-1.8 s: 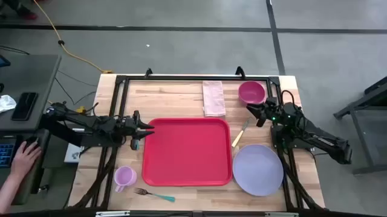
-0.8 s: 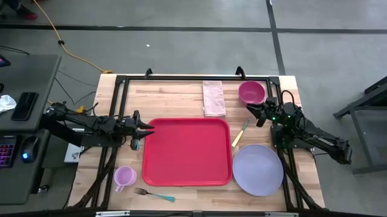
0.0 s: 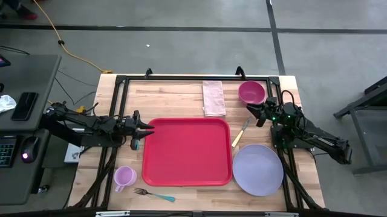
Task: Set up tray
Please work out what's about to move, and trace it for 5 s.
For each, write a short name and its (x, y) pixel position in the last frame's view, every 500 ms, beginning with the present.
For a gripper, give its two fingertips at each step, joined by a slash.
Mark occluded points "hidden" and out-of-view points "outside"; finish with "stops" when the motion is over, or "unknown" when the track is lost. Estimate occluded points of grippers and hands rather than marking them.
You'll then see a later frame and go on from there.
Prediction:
robot's left gripper: (154, 128)/(154, 133) (155, 128)/(154, 133) (154, 126)/(153, 130) (146, 116)/(144, 119) (147, 117)/(145, 120) (147, 116)/(145, 119) (149, 125)/(146, 126) (148, 138)/(148, 140) (135, 155)/(137, 158) (122, 162)/(124, 167) (121, 163)/(122, 169)
robot's right gripper: (246, 107)/(247, 105) (246, 107)/(247, 105) (246, 106)/(247, 105) (247, 103)/(248, 102) (249, 100)/(249, 99) stops

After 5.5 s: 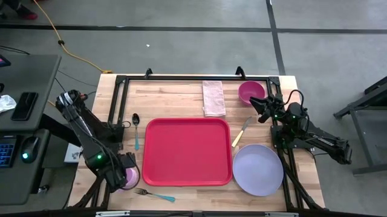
lilac mug: (125, 178) (125, 177) (125, 178) (126, 178) (125, 178) (120, 176) (131, 167) (149, 147) (156, 127) stops
robot's left gripper: (125, 164)/(125, 170) (124, 161)/(125, 166) (126, 164)/(126, 170) (126, 164)/(127, 169) (125, 167)/(125, 169) (114, 166)/(115, 166) (127, 156)/(127, 157) (146, 133)/(147, 134) (155, 114)/(155, 115) (158, 111)/(158, 111) (156, 115)/(156, 115)

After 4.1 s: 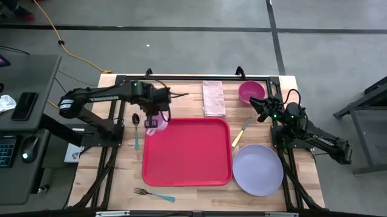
robot's left gripper: (156, 112)/(156, 112) (159, 112)/(159, 112) (155, 116)/(155, 116) (157, 118)/(157, 118) (157, 117)/(157, 119) (157, 117)/(157, 119) (156, 117)/(156, 120) (157, 114)/(157, 117) (155, 110)/(155, 112) (152, 104)/(153, 107) (144, 101)/(145, 103)

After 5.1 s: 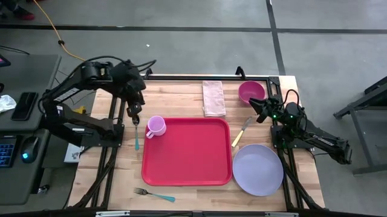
robot's left gripper: (143, 101)/(144, 103) (144, 103)/(145, 105) (146, 111)/(146, 112) (144, 113)/(144, 114) (145, 114)/(145, 116) (144, 113)/(144, 114) (149, 114)/(149, 115) (148, 115)/(148, 117) stops
robot's right gripper: (248, 101)/(249, 99) (248, 101)/(249, 99) (248, 101)/(249, 99) (248, 101)/(249, 99) (248, 104)/(249, 102) (251, 102)/(251, 99) (251, 101)/(251, 98) (251, 100)/(252, 97) (244, 108)/(244, 105) (240, 127)/(239, 124) (240, 143)/(239, 139)

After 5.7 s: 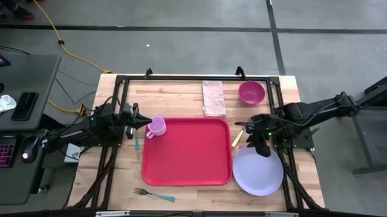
robot's right gripper: (247, 147)/(247, 144) (250, 148)/(249, 145) (248, 148)/(248, 145) (251, 149)/(251, 145) (251, 149)/(251, 146) (251, 150)/(251, 147) (248, 147)/(247, 143) (250, 148)/(250, 144) (249, 148)/(249, 144) (251, 148)/(251, 145) (255, 148)/(255, 148)

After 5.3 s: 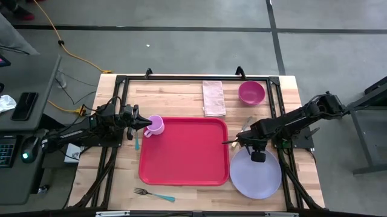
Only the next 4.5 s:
lavender plate: (256, 172) (259, 172) (261, 174) (249, 172) (231, 166) (209, 153) (194, 149) (188, 150) (184, 152) (182, 148)
robot's right gripper: (258, 148)/(258, 148) (261, 146)/(261, 146) (261, 148)/(261, 148) (259, 149)/(259, 149) (243, 147)/(243, 147) (227, 140)/(227, 140) (215, 143)/(215, 143) (206, 143)/(206, 143) (204, 143)/(204, 143) (203, 140)/(203, 140)

